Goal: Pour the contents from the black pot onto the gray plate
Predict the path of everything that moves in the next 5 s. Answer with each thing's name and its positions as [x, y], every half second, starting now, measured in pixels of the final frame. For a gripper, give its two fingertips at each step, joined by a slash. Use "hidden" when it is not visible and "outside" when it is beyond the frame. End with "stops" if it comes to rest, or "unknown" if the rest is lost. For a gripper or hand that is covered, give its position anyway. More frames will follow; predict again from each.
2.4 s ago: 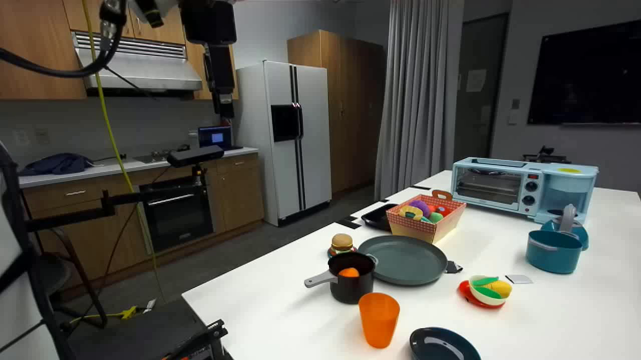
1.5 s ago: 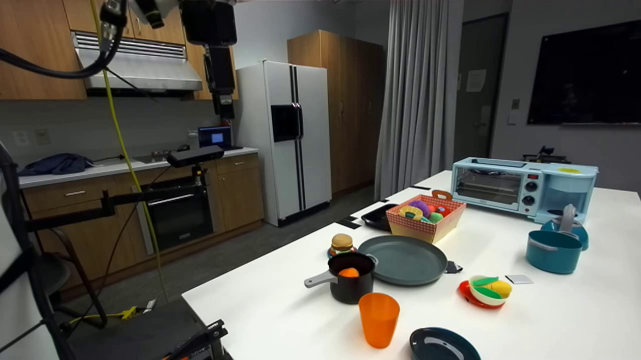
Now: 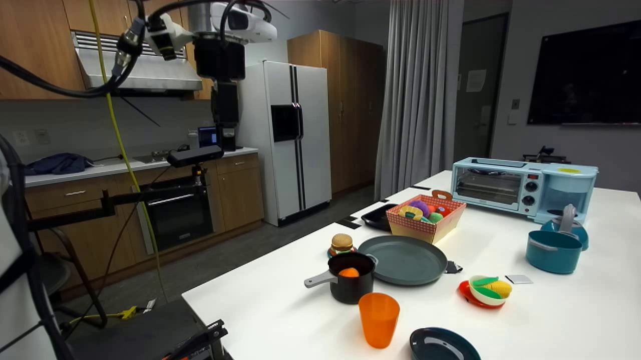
gripper: [230, 150]/[225, 144] [241, 187]/[232, 177] [259, 218]/[245, 205] [281, 246]/[261, 232] [303, 253]/[279, 242] [319, 261]/[295, 249] [324, 273]/[300, 260] [330, 283]/[307, 268] [328, 290]/[308, 276] [320, 289]/[313, 285] [320, 288]/[314, 284]

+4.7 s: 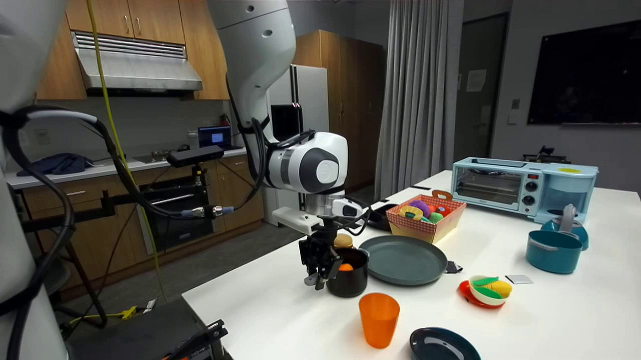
black pot with gray handle: [344, 272] [346, 261] [348, 251] [349, 246] [352, 239] [369, 226] [382, 226] [416, 218] [444, 219] [444, 222] [439, 217]
orange toy fruit: [344, 272] [346, 261] [348, 251] [351, 245] [354, 239] [370, 227] [377, 227] hidden hidden hidden hidden
gripper: [320, 289]/[313, 285] [321, 285]/[314, 281] [322, 267]/[316, 262] [319, 262]/[313, 257] [321, 256]/[316, 252] [344, 245]/[337, 242] [359, 243]/[352, 241] [398, 235]/[389, 235] [427, 234]/[418, 237] [433, 233]/[425, 241] [433, 227]/[425, 236]

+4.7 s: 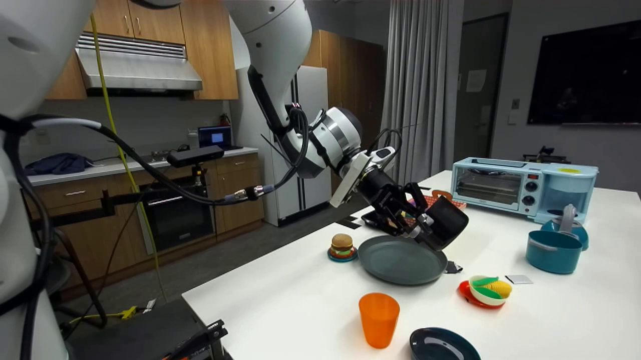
black pot with gray handle: [440, 223] [438, 212] [437, 193] [436, 174] [434, 162] [430, 156] [427, 151] [427, 148] [427, 147] [425, 146] [405, 167]
yellow toy fry: hidden hidden hidden hidden hidden hidden [408, 263] [412, 265] [416, 267] stops
yellow toy fry: hidden hidden hidden hidden hidden hidden [394, 255] [399, 257] [405, 258] [411, 260] [411, 260]
yellow toy fry: hidden hidden hidden hidden hidden hidden [417, 171] [411, 198] [405, 229] [399, 258] [399, 258]
gripper: [431, 232]/[423, 240] [439, 218]/[432, 227] [448, 195]/[444, 206] [450, 167]/[449, 178] [447, 156]/[447, 166] [443, 146]/[444, 156] [443, 144]/[445, 154] [445, 144]/[447, 155] [445, 146]/[446, 155] [444, 148]/[446, 158] [450, 167]/[450, 177]

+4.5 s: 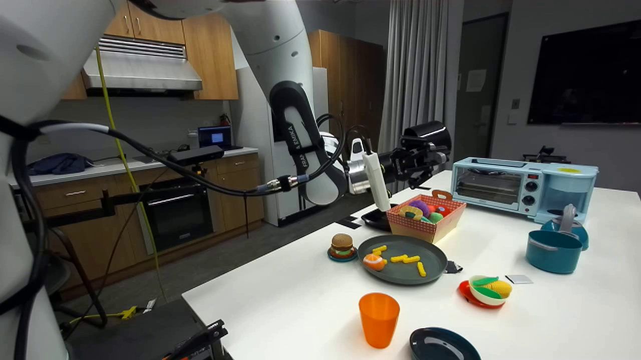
black pot with gray handle: [427, 145] [406, 166] [386, 187] [364, 206] [330, 218] [318, 238] [316, 258] [319, 272] [318, 283] stops
gripper: [444, 148]/[446, 157] [450, 165]/[450, 175] [442, 205]/[439, 214] [350, 227]/[347, 233] [302, 237]/[298, 239] [289, 259]/[285, 257] [286, 277]/[281, 273] [289, 291]/[283, 287] [298, 300]/[281, 288] [306, 295]/[284, 281] [306, 268]/[284, 257]

